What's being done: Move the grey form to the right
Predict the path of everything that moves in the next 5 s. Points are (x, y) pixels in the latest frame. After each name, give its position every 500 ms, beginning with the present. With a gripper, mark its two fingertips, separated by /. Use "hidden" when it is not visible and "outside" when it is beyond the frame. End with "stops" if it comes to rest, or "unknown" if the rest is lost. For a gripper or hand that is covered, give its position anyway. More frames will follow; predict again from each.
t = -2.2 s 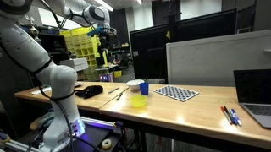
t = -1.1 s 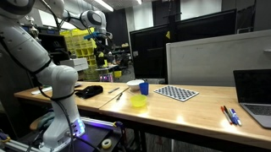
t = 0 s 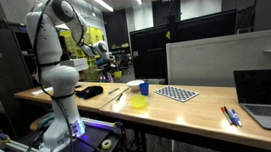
gripper: (113, 77)/(107, 79) (116, 80)/(110, 81) (114, 84)/(108, 84) (115, 85)/(109, 85) (115, 85)/(109, 85) (115, 85)/(109, 85) (116, 85)/(110, 85) (116, 88)/(110, 87) stops

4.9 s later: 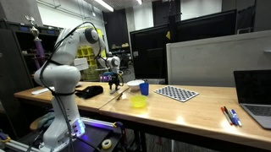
grey plastic fork: (115, 91) (115, 91) (115, 91) (113, 90) (113, 90) (113, 89) (112, 84) (109, 81) (106, 81) (104, 82) (105, 83)
gripper: (116, 89)/(111, 89) (117, 90)/(111, 89) (117, 90)/(112, 90) (115, 90)/(112, 90) (113, 90)/(113, 90) (114, 89)/(113, 89) (114, 85)/(113, 85) (111, 81)/(111, 81) (108, 81)/(107, 81) (105, 83)/(105, 83) (106, 84)/(106, 84)

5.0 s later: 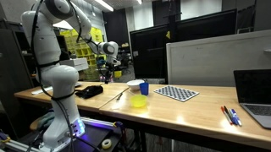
grey plastic fork: (105, 83) (111, 85) (119, 82) (123, 84) (126, 86) (125, 86) (120, 91) (116, 95) (114, 99) (114, 101) (114, 102)
gripper: (106, 84)/(106, 84) (111, 85)/(111, 85) (120, 83)/(119, 83) (126, 82)/(125, 82) (128, 87)/(127, 87) (127, 87)/(127, 87) (122, 91)/(122, 91) (118, 95)/(117, 95) (115, 99)/(115, 99) (116, 100)/(115, 100) (120, 95)/(117, 94)

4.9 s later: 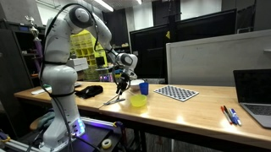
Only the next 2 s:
gripper: (119, 96)/(117, 95) (122, 85)/(117, 85) (123, 81)/(118, 81) (120, 79)/(113, 80) (115, 78)/(108, 78)

